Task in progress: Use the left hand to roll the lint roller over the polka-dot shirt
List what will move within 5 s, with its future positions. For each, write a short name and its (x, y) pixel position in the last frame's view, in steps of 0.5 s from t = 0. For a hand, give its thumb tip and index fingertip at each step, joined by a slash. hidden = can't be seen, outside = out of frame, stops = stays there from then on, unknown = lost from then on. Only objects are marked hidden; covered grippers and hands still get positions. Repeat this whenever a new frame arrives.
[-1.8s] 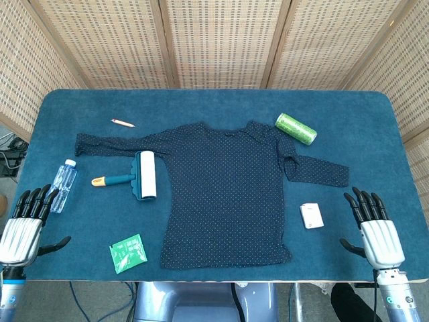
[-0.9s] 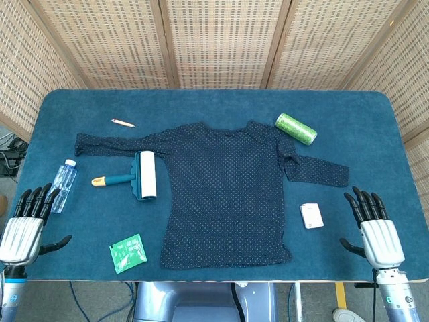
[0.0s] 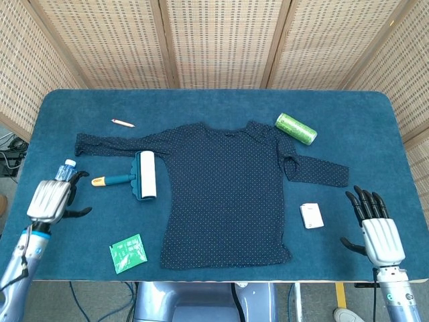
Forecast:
teal lint roller: (132, 177) (132, 177) (132, 177) (132, 177) (132, 177) (131, 178) (137, 172) (149, 168) (165, 166) (174, 173) (185, 178)
left robot hand: (91, 209)/(88, 174) (97, 193)/(95, 169) (103, 183)/(102, 166) (108, 185)/(107, 170) (112, 186)/(111, 174) (111, 188)/(109, 178) (113, 180)/(111, 170) (122, 172)/(120, 165) (141, 174)/(138, 166) (150, 181)/(148, 173) (161, 186)/(160, 177)
right robot hand: (340, 238)/(346, 192) (341, 237)/(346, 191) (341, 237)/(346, 191) (340, 237)/(345, 191) (340, 237)/(345, 191) (340, 237)/(345, 191) (340, 236)/(347, 191) (343, 235)/(351, 189) (346, 234)/(354, 188) stops

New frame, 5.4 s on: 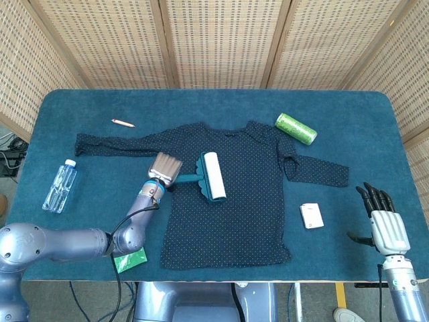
teal lint roller: (198, 178) (215, 177) (205, 178) (179, 177) (179, 177) (200, 176) (208, 174) (183, 173) (149, 172) (136, 174) (135, 175)
left robot hand: (174, 186)/(174, 176) (191, 184)/(194, 175) (181, 184)/(183, 175) (153, 182)/(154, 173) (154, 183)/(154, 174) (175, 183)/(177, 174) (183, 181)/(186, 172) (158, 180)/(160, 171) (123, 178)/(124, 169) (111, 183)/(120, 147) (92, 197)/(89, 153)
right robot hand: (347, 233)/(356, 187) (348, 233)/(357, 187) (349, 232)/(358, 187) (346, 234)/(354, 187) (345, 234)/(353, 187) (347, 233)/(357, 186) (349, 232)/(359, 186) (345, 234)/(354, 187) (340, 237)/(347, 191) stops

